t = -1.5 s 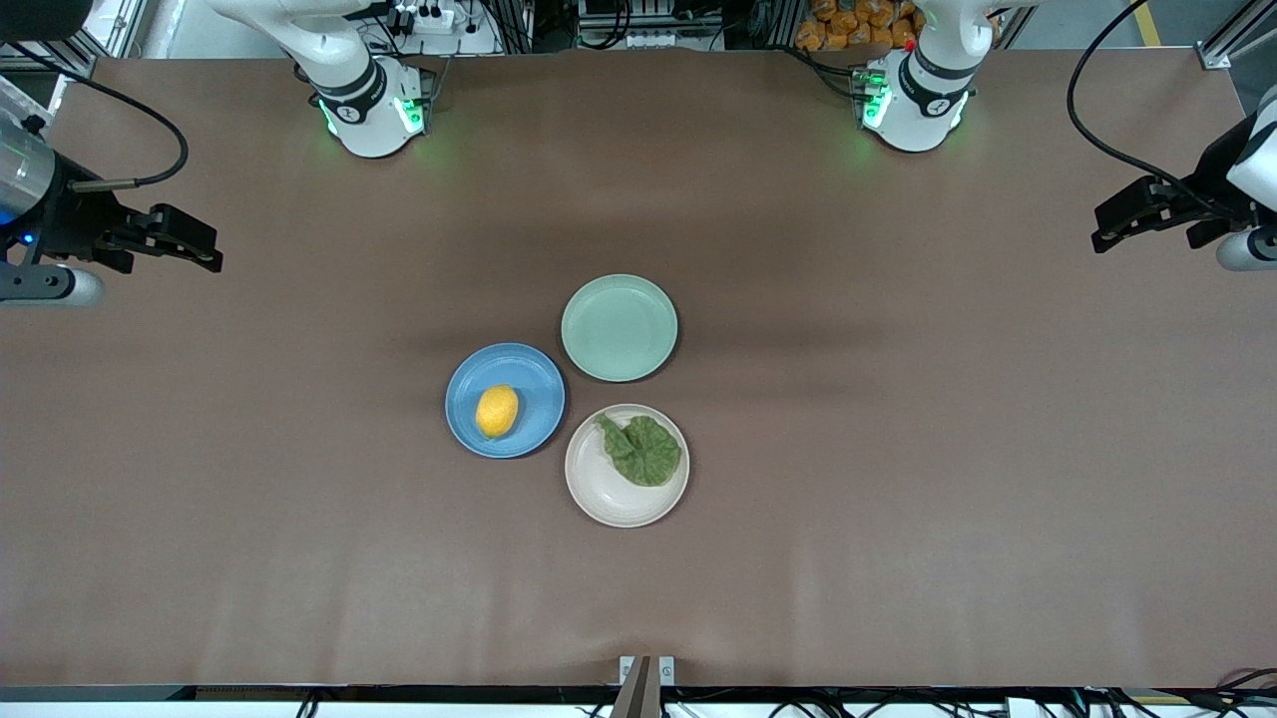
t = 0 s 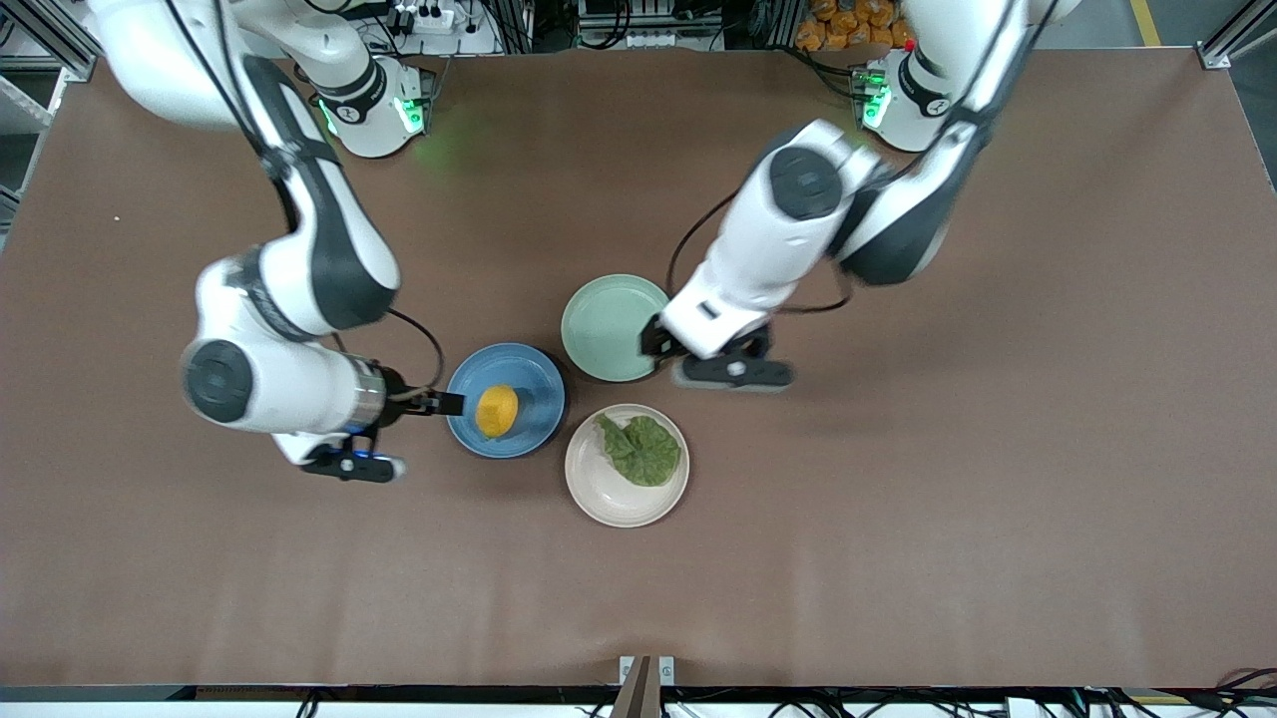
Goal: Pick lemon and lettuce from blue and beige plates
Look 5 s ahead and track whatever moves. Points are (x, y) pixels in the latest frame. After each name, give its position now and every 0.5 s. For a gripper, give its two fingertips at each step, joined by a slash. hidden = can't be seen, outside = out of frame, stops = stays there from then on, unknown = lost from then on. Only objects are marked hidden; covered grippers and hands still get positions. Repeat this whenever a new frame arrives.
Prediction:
yellow lemon: (497, 411) (497, 411) (497, 411) (497, 411) (416, 416) (378, 414) (346, 410) (319, 406) stops
green lettuce leaf: (641, 449) (641, 449) (641, 449) (641, 449) (641, 449) (644, 453) (647, 457) (655, 462) hidden hidden (866, 439)
robot's left gripper: (656, 365)/(721, 369) (592, 400)/(646, 414) (597, 419)/(647, 438) (600, 428)/(650, 447) (603, 429)/(651, 449) (608, 432)/(649, 449) (619, 441)/(638, 449) (642, 453)/(643, 454) (685, 463)/(686, 463) (847, 462)/(849, 463) (886, 445)/(902, 448)
robot's right gripper: (402, 399)/(459, 405) (470, 404)/(522, 410) (475, 402)/(526, 407) (484, 402)/(519, 405) (408, 402)/(446, 404) (286, 400)/(320, 399) (296, 396)/(329, 393) (282, 399)/(331, 392) (153, 374)/(214, 364) (87, 294)/(161, 291) (119, 280)/(199, 278)

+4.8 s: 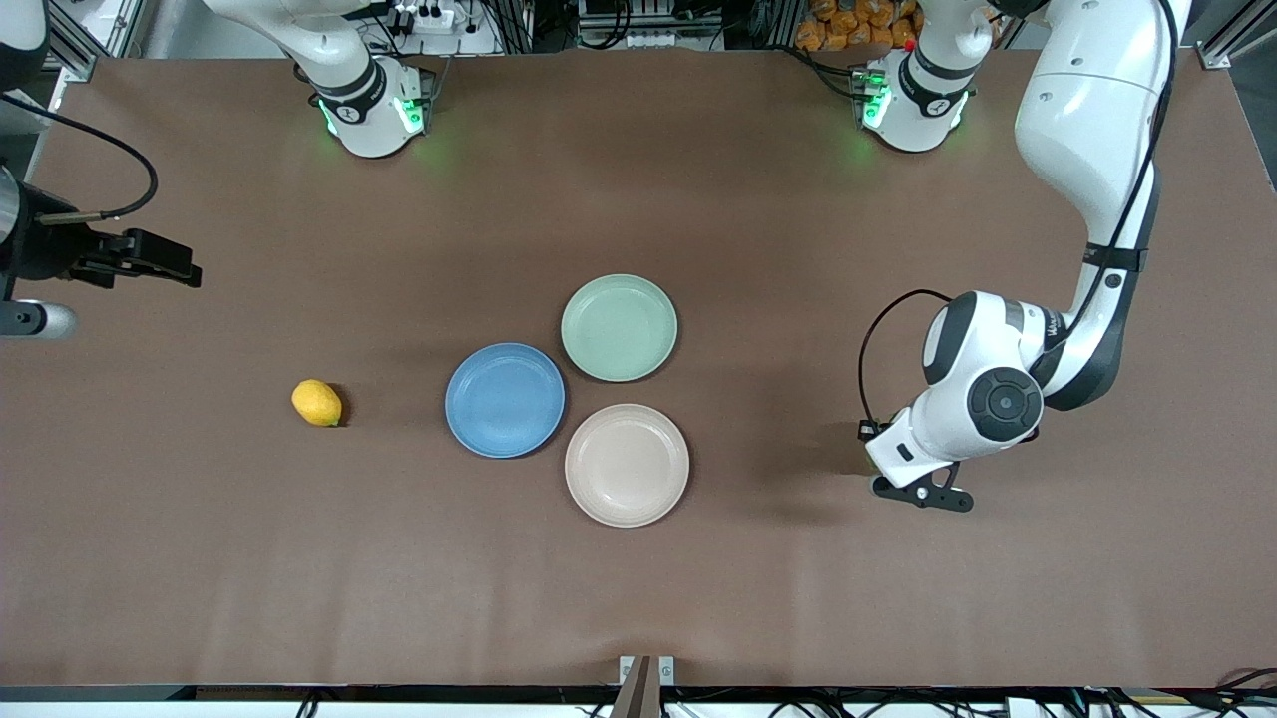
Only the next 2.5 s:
robot's left gripper: (883, 447)/(885, 447) (897, 444)/(944, 454) (978, 341)/(1064, 354) (1019, 281)/(1105, 289) (1015, 269)/(1099, 277) (1046, 253)/(1132, 257)
robot's right gripper: (117, 280)/(197, 278) (95, 284)/(175, 285) (64, 277)/(150, 278) (75, 282)/(159, 282) (83, 286)/(168, 284) (94, 274)/(183, 271)

